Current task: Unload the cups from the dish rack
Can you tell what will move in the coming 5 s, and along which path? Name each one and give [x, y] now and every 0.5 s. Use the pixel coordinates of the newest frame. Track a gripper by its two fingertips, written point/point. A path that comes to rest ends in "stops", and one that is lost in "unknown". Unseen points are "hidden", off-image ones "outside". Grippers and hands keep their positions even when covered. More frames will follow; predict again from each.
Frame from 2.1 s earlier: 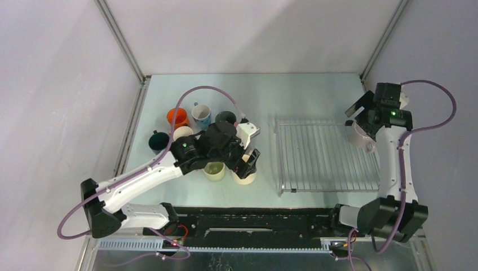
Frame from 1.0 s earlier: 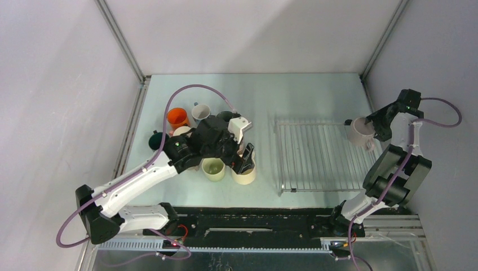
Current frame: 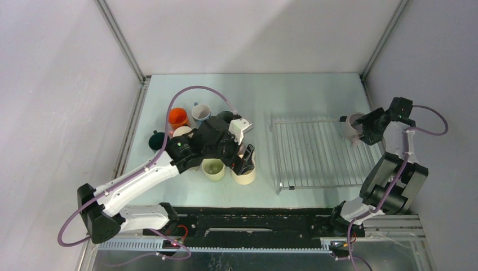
pale pink mug: [353, 128] [353, 130] [353, 132] hidden hidden hidden [324, 104] [285, 96] [267, 93] [258, 93] [255, 94]
robot's left gripper: [239, 151]/[253, 166] [239, 152]/[253, 166] [239, 152]/[254, 167] [239, 153]/[253, 168] [240, 153]/[255, 166] [234, 140]/[250, 147] [242, 131]/[255, 131] [249, 111]/[257, 106] [254, 100]/[257, 95] [255, 93]/[253, 91] [255, 94]/[255, 94]
robot's right gripper: [353, 125]/[360, 137] [346, 127]/[358, 140] [346, 134]/[357, 143] [349, 141]/[353, 144] [347, 142]/[350, 144] [345, 138]/[348, 139] [318, 122]/[321, 123] [279, 117]/[282, 118] [264, 114]/[266, 115] [257, 115]/[259, 116] [256, 117]/[257, 118]

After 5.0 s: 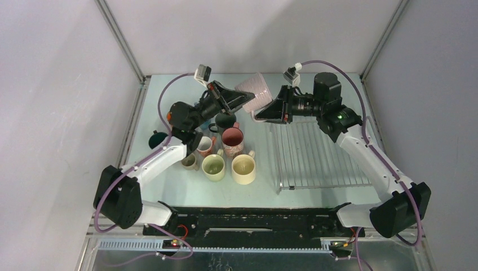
pale pink mug: [255, 94] [239, 110] [198, 142] [162, 167] [167, 175] stops
robot's left gripper: [255, 94]/[255, 94] [244, 106]/[244, 106] [201, 141]/[202, 141] [170, 156]/[170, 156] [176, 166]/[176, 166] [178, 166]/[178, 166] [174, 165]/[182, 159] [163, 159]/[181, 146] [182, 135]/[203, 130] [204, 118]/[225, 121] [202, 115]/[223, 119]
robot's right gripper: [256, 118]/[257, 118] [255, 120]/[263, 123] [266, 124]/[280, 125] [268, 127]/[283, 128] [267, 128]/[283, 128] [266, 128]/[282, 128] [266, 129]/[281, 129] [264, 129]/[280, 130] [268, 125]/[285, 127] [278, 118]/[295, 119] [280, 115]/[296, 116]

